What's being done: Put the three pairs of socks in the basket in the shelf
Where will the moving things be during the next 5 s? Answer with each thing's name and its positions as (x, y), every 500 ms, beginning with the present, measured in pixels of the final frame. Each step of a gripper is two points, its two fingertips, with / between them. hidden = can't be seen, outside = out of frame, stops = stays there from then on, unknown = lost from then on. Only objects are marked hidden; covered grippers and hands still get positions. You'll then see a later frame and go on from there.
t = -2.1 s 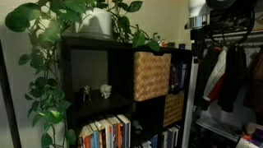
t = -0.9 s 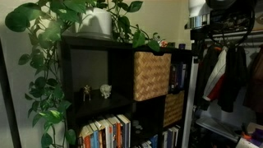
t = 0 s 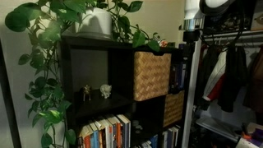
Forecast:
gripper: (190, 60)/(185, 64) (179, 59)/(176, 63) (178, 59)/(175, 63) (169, 57)/(167, 61) (160, 53)/(159, 59) (155, 56)/(154, 61) (155, 57)/(155, 64) (157, 59)/(157, 65) (158, 58)/(159, 64) (163, 54)/(164, 59) (165, 50)/(166, 55)

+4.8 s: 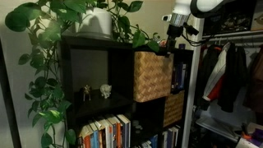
gripper: (166, 52)/(167, 57) (163, 49)/(163, 54) (160, 55)/(159, 60) (159, 59)/(159, 64) (161, 59)/(161, 64) (162, 59)/(163, 64) (164, 60)/(164, 64) (164, 59)/(165, 63) (165, 52)/(164, 56) (168, 43)/(164, 47) (169, 41)/(165, 45)

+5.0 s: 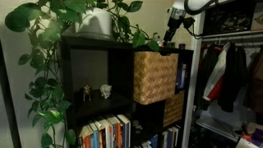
gripper: (169, 41)/(165, 45) (170, 40)/(165, 44) (172, 38)/(164, 41) (169, 41)/(161, 43) (167, 39)/(158, 40) (165, 39)/(156, 40) (160, 41)/(152, 41) (158, 43)/(153, 44) (157, 42)/(155, 42) (158, 40)/(157, 40) (162, 42)/(161, 43)

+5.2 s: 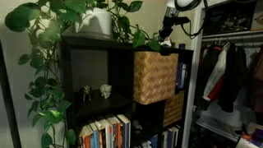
gripper: (163, 42)/(162, 43) (165, 43)/(163, 44) (165, 46)/(164, 46) (169, 56)/(165, 57) (171, 51)/(163, 53) (171, 42)/(163, 44) (170, 38)/(162, 40) (166, 39)/(158, 40) (166, 41)/(158, 42) (163, 43)/(156, 44) (160, 44)/(155, 45)

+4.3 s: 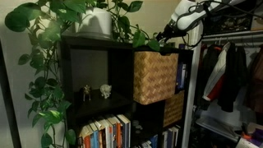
white socks: (160, 43) (160, 43) (160, 43) (160, 43) (162, 43) (165, 45) (167, 51) (167, 54) hidden hidden hidden
gripper: (164, 42)/(157, 43) (162, 44)/(155, 45) (159, 44)/(156, 45) (158, 44)/(157, 44) (162, 43)/(161, 43) (166, 43)/(166, 44) (169, 52)/(168, 53) (169, 53)/(167, 54) (168, 45)/(165, 48) (170, 49)/(168, 50) (170, 48)/(170, 48)

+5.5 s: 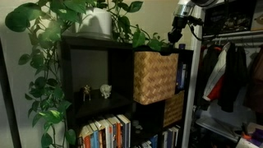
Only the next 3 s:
gripper: (171, 49)/(170, 49) (173, 57)/(172, 57) (172, 62)/(172, 62) (169, 64)/(168, 64) (166, 64)/(166, 64) (162, 63)/(161, 63) (160, 63)/(159, 62)

